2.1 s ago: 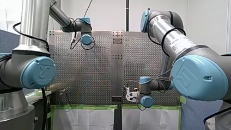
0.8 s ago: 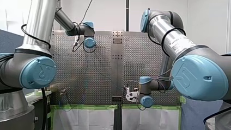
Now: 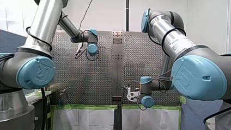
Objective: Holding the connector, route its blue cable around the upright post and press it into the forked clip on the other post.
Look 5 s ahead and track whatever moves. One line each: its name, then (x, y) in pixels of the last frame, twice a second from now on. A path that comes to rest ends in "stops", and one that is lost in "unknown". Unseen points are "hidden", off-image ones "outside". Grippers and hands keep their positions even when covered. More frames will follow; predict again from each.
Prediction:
thin blue cable with connector: (94, 82) (94, 84) (95, 85) (95, 87) (95, 89) (95, 90) (95, 90) (95, 90) (96, 90) (96, 91) (96, 92)
robot's left gripper: (93, 53) (96, 59) (98, 64) (99, 72) (101, 79) (103, 77) (105, 77) (105, 80) (107, 80) (112, 82) (115, 85)

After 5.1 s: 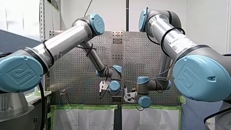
robot's left gripper: (115, 87) (114, 93) (115, 92) (114, 92) (114, 92) (113, 90) (112, 90) (113, 90) (116, 90) (116, 90) (118, 90)
robot's right gripper: (135, 92) (136, 92) (136, 92) (138, 93) (138, 93) (138, 93) (139, 93) (139, 93) (140, 92) (142, 91) (143, 90)

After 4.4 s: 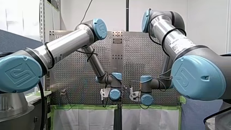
thin blue cable with connector: (98, 93) (99, 93) (99, 93) (100, 93) (100, 93) (100, 93) (101, 93) (101, 92) (102, 92) stops
robot's right gripper: (142, 92) (143, 91) (144, 90) (147, 90) (146, 90) (147, 90) (148, 89) (149, 88) (151, 88) (152, 87) (153, 86)

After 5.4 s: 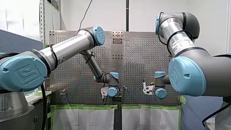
robot's left gripper: (116, 89) (117, 91) (117, 91) (118, 90) (121, 86) (122, 88) (122, 89) (121, 91) (121, 91) (120, 91) (118, 88)

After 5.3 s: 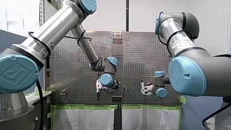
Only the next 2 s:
robot's left gripper: (116, 86) (112, 82) (109, 78) (106, 74) (103, 69)

